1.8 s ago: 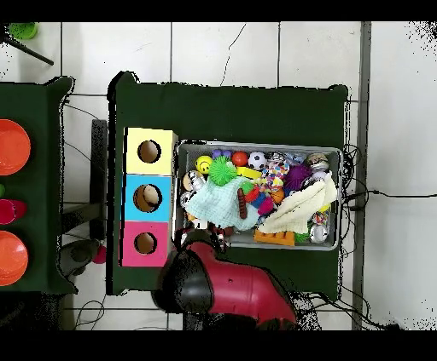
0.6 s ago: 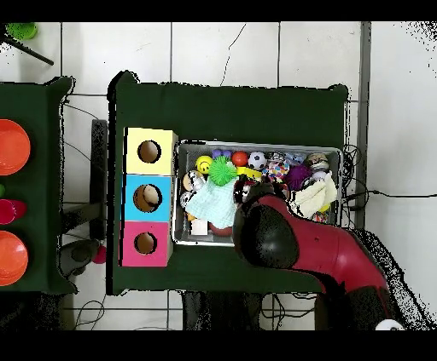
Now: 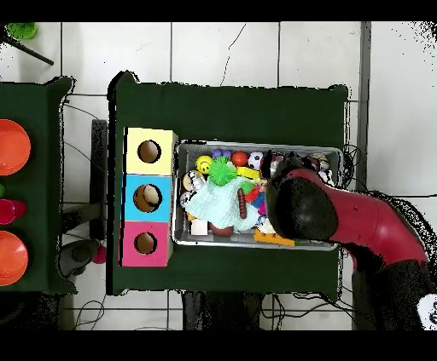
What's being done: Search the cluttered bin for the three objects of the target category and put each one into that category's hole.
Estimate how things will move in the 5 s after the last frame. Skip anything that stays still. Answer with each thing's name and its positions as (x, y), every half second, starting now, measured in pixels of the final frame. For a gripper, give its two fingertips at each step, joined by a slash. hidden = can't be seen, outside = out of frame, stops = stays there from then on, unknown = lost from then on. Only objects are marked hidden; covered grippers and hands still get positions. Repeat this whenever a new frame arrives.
gripper: (276, 153)/(292, 154) (293, 143)/(309, 142) (295, 136)/(310, 133) (283, 147)/(297, 143) (277, 153)/(291, 149) (278, 151)/(292, 147) (283, 146)/(297, 142) (288, 144)/(302, 139) (295, 140)/(309, 134) (299, 134)/(313, 128) (297, 137)/(311, 131)

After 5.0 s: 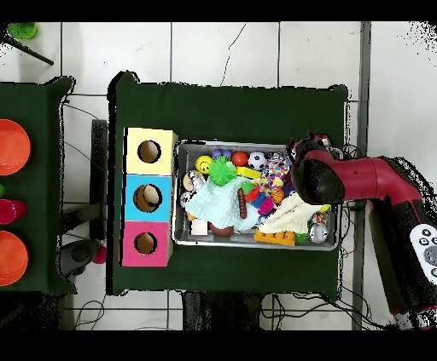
gripper: (297, 137)/(311, 132) (292, 146)/(306, 141) (289, 152)/(302, 148) (285, 153)/(298, 149) (287, 151)/(300, 146) (289, 148)/(302, 143) (285, 148)/(297, 143) (287, 150)/(300, 144) (295, 152)/(308, 147) (295, 155)/(308, 150) (288, 159)/(300, 155)

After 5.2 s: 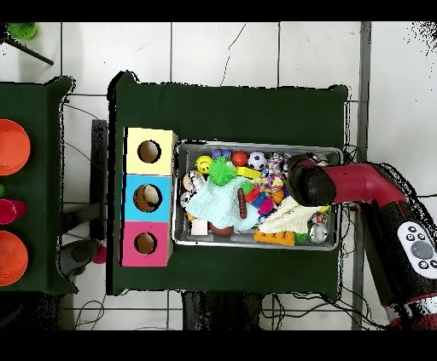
gripper: (288, 160)/(300, 155) (287, 161)/(299, 156) (286, 162)/(298, 157) (285, 164)/(297, 159) (285, 164)/(297, 159) (287, 164)/(299, 159) (292, 166)/(303, 160) (297, 164)/(301, 162) (297, 164)/(301, 162) (299, 163)/(303, 161) (302, 162)/(305, 160)

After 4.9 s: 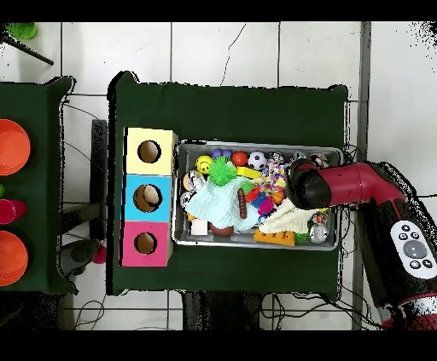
multicoloured polka-dot cloth: (274, 178) (276, 177) (276, 177) (277, 178) (279, 179) (280, 182) (278, 183) (275, 186) (270, 187) (267, 188) (264, 190)
gripper: (300, 162)/(304, 161) (303, 162)/(307, 160) (304, 162)/(308, 160) (306, 162)/(310, 161) (310, 165)/(315, 163) (313, 168)/(318, 167) (307, 172)/(312, 170) (295, 175)/(300, 173) (283, 181)/(288, 180) (278, 183)/(283, 182) (268, 186)/(273, 185)

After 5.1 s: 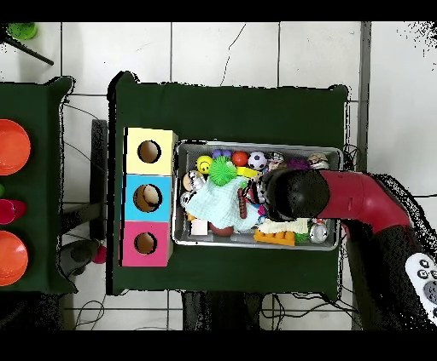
multicoloured polka-dot cloth: (263, 191) (251, 192) hidden hidden hidden hidden hidden hidden hidden hidden hidden
gripper: (264, 188)/(269, 186) (247, 184)/(251, 183) (229, 179)/(234, 177) (209, 179)/(213, 176) (184, 179)/(187, 175) (165, 178)/(168, 174) (164, 180)/(168, 177) (171, 189)/(175, 186) (173, 198)/(177, 195) (168, 197)/(173, 194) (166, 194)/(170, 191)

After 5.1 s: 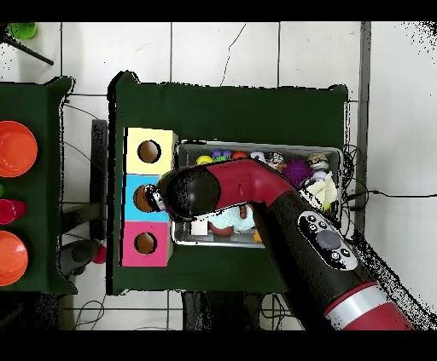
blue patterned toy ball: (162, 198) (157, 200) (154, 200) (151, 200) (148, 200) (149, 199) hidden hidden (151, 196) stops
gripper: (165, 193)/(169, 190) (160, 197)/(164, 194) (156, 203)/(160, 201) (153, 203)/(158, 201) (146, 191)/(157, 186) (144, 187)/(157, 181) (141, 189)/(155, 182) (156, 202)/(169, 194) (182, 200)/(188, 195) (190, 191)/(190, 191) (184, 188)/(196, 180)

